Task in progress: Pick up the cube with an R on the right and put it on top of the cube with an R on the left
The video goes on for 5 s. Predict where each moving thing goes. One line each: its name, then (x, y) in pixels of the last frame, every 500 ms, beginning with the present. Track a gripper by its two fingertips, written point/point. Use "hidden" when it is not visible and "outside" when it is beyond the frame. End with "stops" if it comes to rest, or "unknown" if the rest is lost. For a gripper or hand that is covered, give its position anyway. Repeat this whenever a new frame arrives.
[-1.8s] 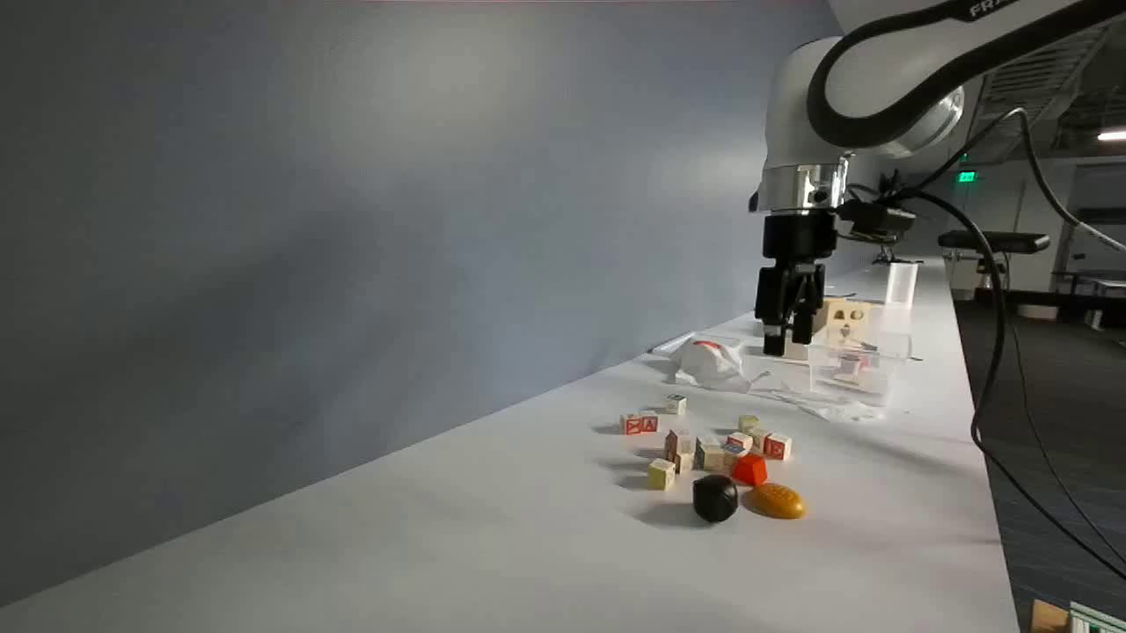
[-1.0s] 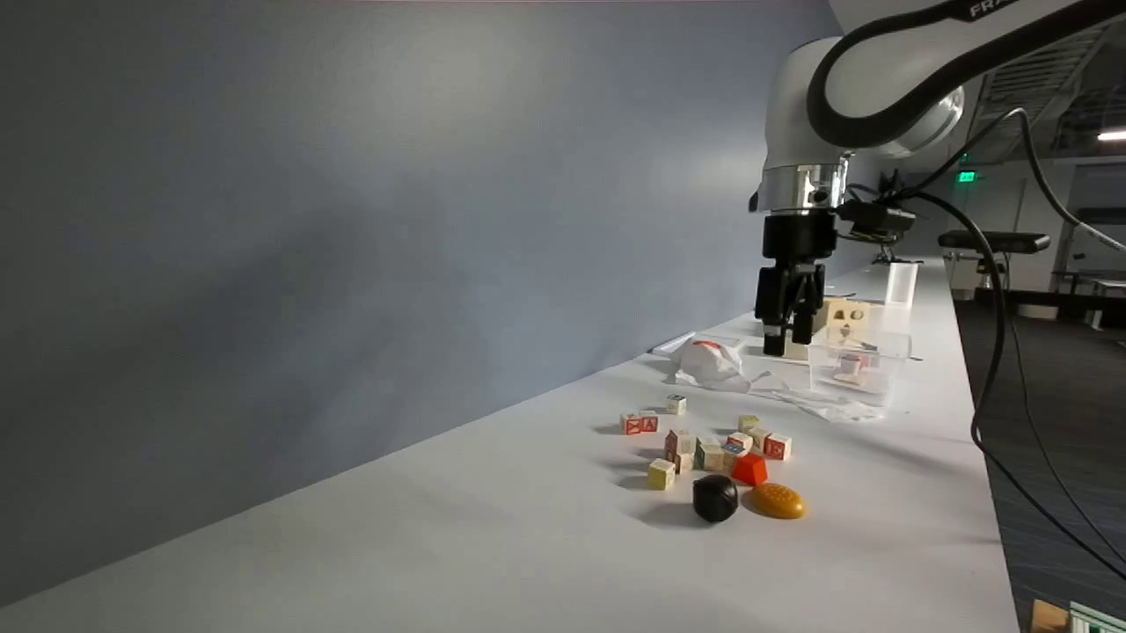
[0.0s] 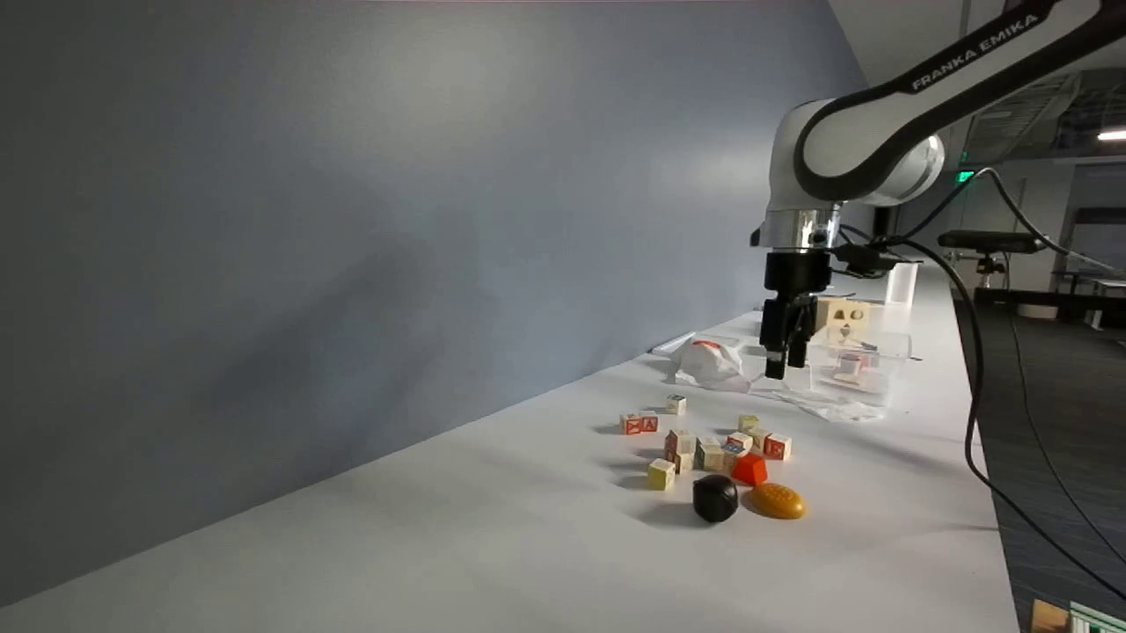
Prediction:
wooden cube with red letter: (778, 447) (778, 447) (778, 447) (778, 447) (778, 447) (778, 447) (778, 447) (775, 433) (753, 399) (714, 391) (702, 405)
gripper: (796, 366)/(775, 377) (814, 387)/(793, 403) (825, 406)/(805, 426) (823, 413)/(804, 432) (803, 423)/(787, 439) (792, 428)/(777, 446) (785, 441)/(774, 454) (774, 434)/(769, 441) (757, 395)/(753, 402) (711, 384)/(708, 391) (703, 408)/(701, 416)

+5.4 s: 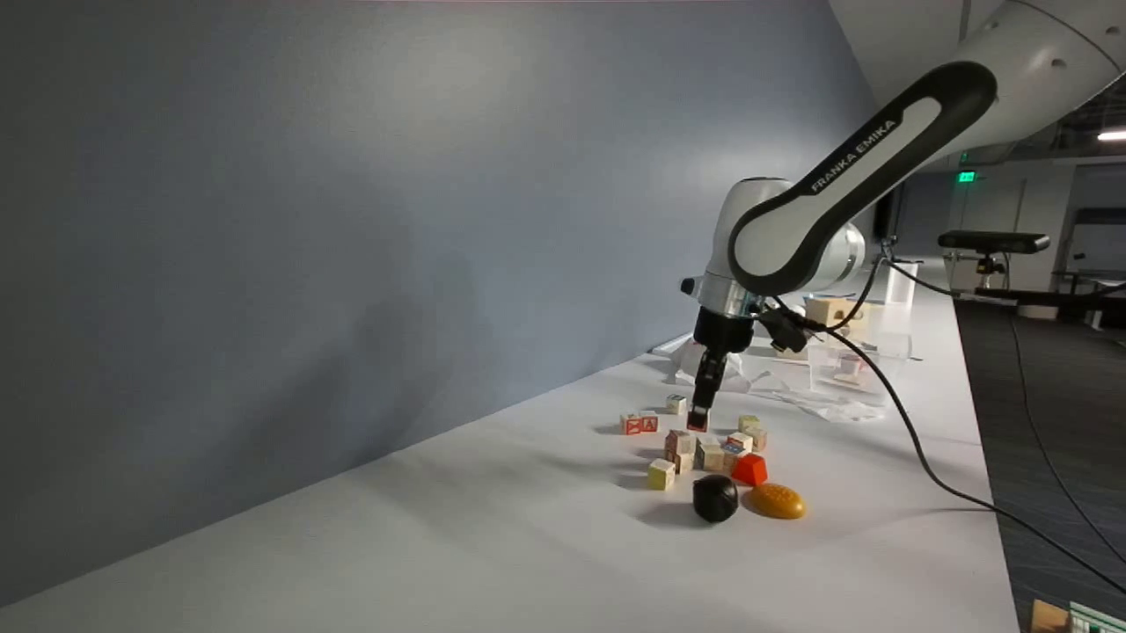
gripper: (698, 416)/(696, 424) (688, 415)/(685, 423) (685, 421)/(682, 429) (686, 414)/(679, 429) (688, 405)/(677, 426) (694, 414)/(684, 435) (692, 415)/(681, 435) (690, 418)/(679, 436) (692, 421)/(682, 438) (698, 417)/(686, 436) (724, 408)/(710, 428)

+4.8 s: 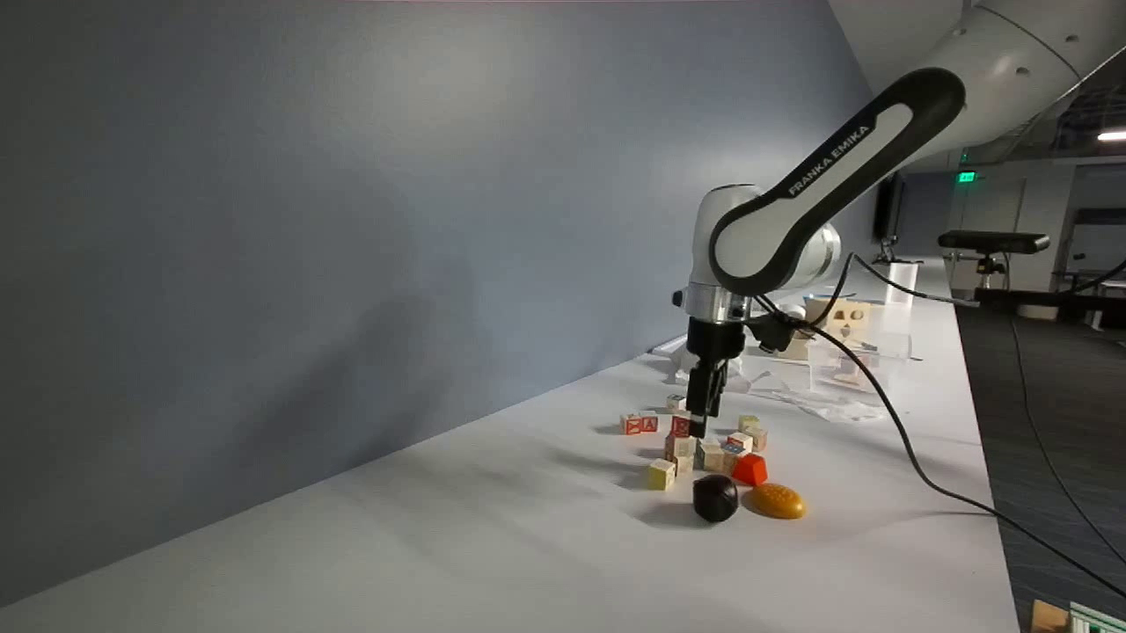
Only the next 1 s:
gripper: (709, 415)/(696, 435) (747, 399)/(732, 418) (780, 390)/(763, 405)

